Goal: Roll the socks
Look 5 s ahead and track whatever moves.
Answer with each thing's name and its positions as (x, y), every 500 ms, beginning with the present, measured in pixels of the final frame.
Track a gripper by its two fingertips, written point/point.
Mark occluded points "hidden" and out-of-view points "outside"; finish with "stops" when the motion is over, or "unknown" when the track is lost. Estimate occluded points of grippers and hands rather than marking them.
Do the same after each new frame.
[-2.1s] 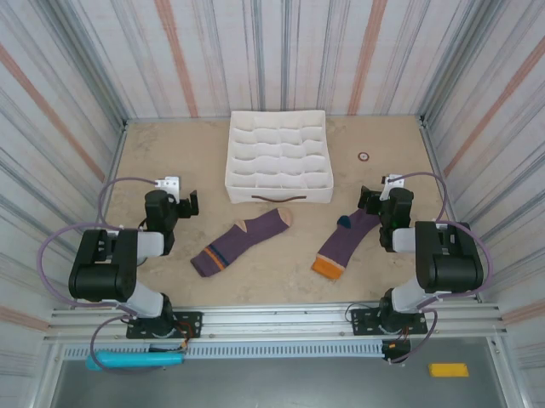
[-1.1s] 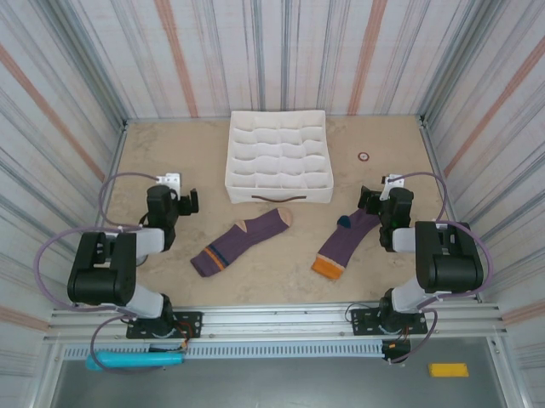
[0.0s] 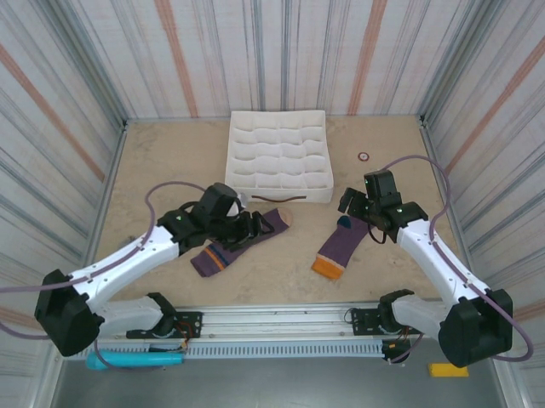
purple sock with orange cuff: (350, 234) (350, 234) (350, 234) (347, 234) (342, 234) (336, 234) (333, 234) stops
robot's left gripper: (255, 241)/(273, 230) (291, 266)/(305, 257) (314, 270)/(323, 263) (316, 274)/(324, 267) (322, 267)/(322, 266) (301, 252)/(302, 252) (295, 262)/(295, 262) (299, 262)/(299, 261) (297, 264)/(297, 264) stops
robot's right gripper: (342, 200)/(370, 211) (341, 204)/(369, 215) (343, 205)/(372, 216) (345, 204)/(375, 216) (341, 216)/(371, 224) (326, 246)/(350, 244) (302, 268)/(322, 257) (300, 274)/(315, 265) (301, 273)/(312, 265) (303, 272)/(313, 265) (304, 270)/(308, 268)

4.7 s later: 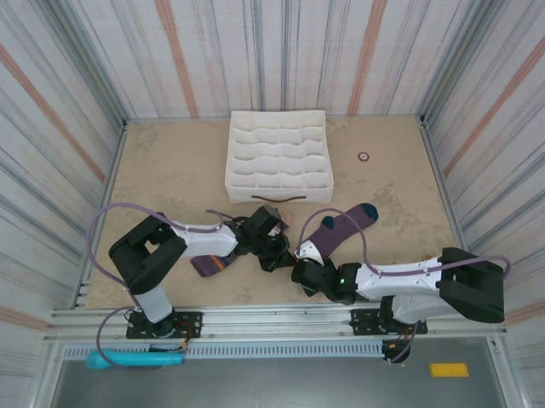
purple sock with orange cuff: (332, 235) (331, 236) (331, 237) (333, 237) (338, 235) (340, 235) (341, 235) (342, 235) (343, 235) (343, 235) (333, 235)
robot's left gripper: (296, 263)/(296, 263) (294, 262)/(294, 262) (286, 251)/(299, 240) (282, 242)/(292, 236) (286, 257)/(295, 254) (293, 254)/(301, 251) (293, 254)/(299, 252) (297, 255)/(303, 252) (301, 252)/(307, 249) (305, 249)/(305, 248) (290, 249)/(291, 249)
robot's right gripper: (302, 272)/(312, 265) (304, 269)/(304, 268) (300, 269)/(300, 269) (304, 269)/(304, 269) (309, 264)/(310, 264) (311, 263)/(311, 263) (309, 262)/(309, 262) (309, 261)/(309, 262) (308, 260)/(308, 260) (309, 257)/(311, 259) (305, 245)/(324, 248)

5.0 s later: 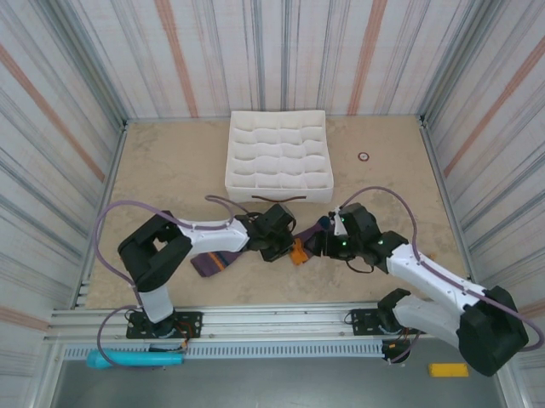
purple sock with orange cuff: (333, 235) (327, 238) (325, 239) (324, 239) (325, 239) (329, 238) (334, 236) (339, 235) (342, 234) (346, 233) (348, 232)
robot's left gripper: (290, 250)/(291, 249) (286, 258)/(287, 258) (286, 260)/(287, 259) (286, 260)/(287, 260) (286, 260)/(288, 259) (277, 260)/(295, 241) (277, 252)/(296, 237) (283, 254)/(300, 243) (285, 256)/(301, 246) (292, 251)/(304, 246) (300, 249)/(311, 246)
robot's right gripper: (305, 245)/(324, 248) (295, 266)/(314, 253) (290, 272)/(304, 258) (289, 271)/(301, 259) (292, 266)/(296, 263) (295, 261)/(296, 260) (302, 260)/(304, 260) (309, 256)/(310, 256) (316, 255)/(317, 256) (321, 255)/(322, 256) (321, 254)/(321, 255)

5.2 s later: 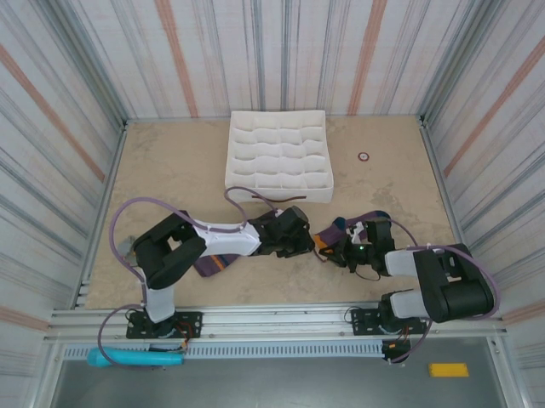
purple sock with orange cuff: (348, 232) (349, 230) (349, 230) (343, 232) (336, 233) (332, 235) (329, 236) (328, 236) (330, 234) (333, 234) (339, 234)
robot's left gripper: (302, 248)/(313, 245) (308, 244)/(319, 241) (312, 241)/(316, 239) (304, 242)/(306, 242) (295, 244)/(297, 244) (293, 247)/(294, 246) (290, 249)/(292, 249) (286, 250)/(292, 246) (284, 240)/(303, 230) (289, 241)/(305, 234) (291, 248)/(304, 244)
robot's right gripper: (321, 252)/(322, 253) (321, 250)/(321, 251) (321, 249)/(321, 250) (319, 250)/(325, 254) (303, 255)/(319, 250) (295, 262)/(310, 250) (295, 260)/(307, 250) (298, 257)/(300, 255) (302, 253)/(305, 252) (312, 253)/(314, 253) (316, 252)/(318, 253)

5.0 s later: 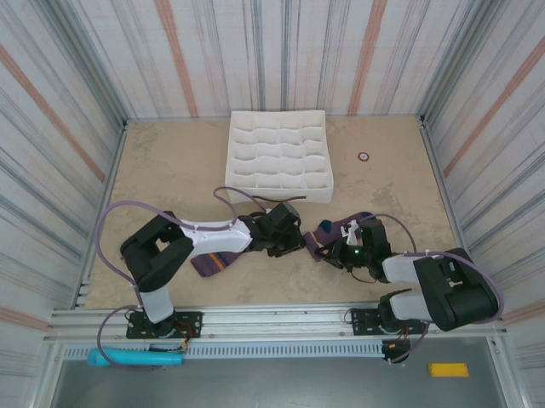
purple sock with orange cuff: (339, 234) (341, 232) (343, 231) (338, 232) (333, 234) (328, 236) (324, 238) (325, 238) (332, 237) (342, 238) (344, 238)
robot's left gripper: (292, 248)/(305, 243) (301, 244)/(313, 240) (308, 240)/(316, 237) (309, 239)/(310, 238) (293, 242)/(294, 241) (292, 244)/(293, 244) (291, 245)/(292, 244) (283, 250)/(296, 243) (277, 242)/(298, 230) (285, 243)/(303, 235) (292, 242)/(309, 234)
robot's right gripper: (316, 252)/(318, 253) (319, 249)/(320, 251) (319, 247)/(320, 249) (314, 239)/(323, 248) (305, 252)/(324, 250) (292, 261)/(308, 249) (292, 259)/(303, 249) (298, 256)/(299, 256) (307, 254)/(308, 253) (321, 252)/(322, 252) (322, 249)/(322, 250)

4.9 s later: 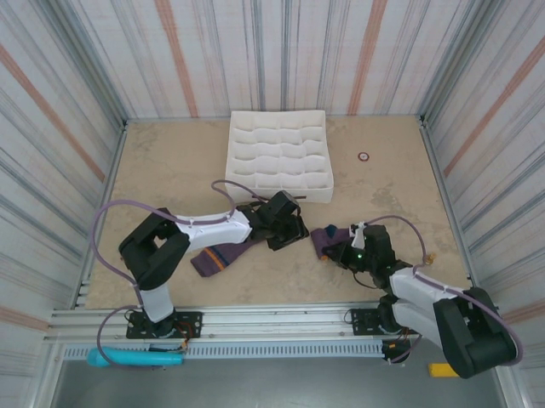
purple sock with orange cuff: (344, 238) (342, 237) (341, 238) (339, 238) (323, 238) (318, 239) (317, 240) (317, 240) (318, 239) stops
robot's left gripper: (290, 242)/(308, 234) (297, 243)/(313, 237) (309, 239)/(321, 234) (316, 236)/(318, 236) (288, 243)/(290, 242) (287, 248)/(289, 246) (288, 248)/(290, 246) (288, 247)/(291, 244) (281, 250)/(301, 231) (278, 249)/(297, 234) (279, 245)/(297, 235)
robot's right gripper: (324, 250)/(325, 251) (320, 247)/(321, 248) (322, 248)/(323, 248) (322, 247)/(323, 248) (301, 248)/(313, 250) (293, 262)/(307, 253) (291, 260)/(305, 250) (295, 254)/(296, 253) (298, 252)/(300, 251) (300, 249)/(301, 249) (303, 247)/(304, 248)

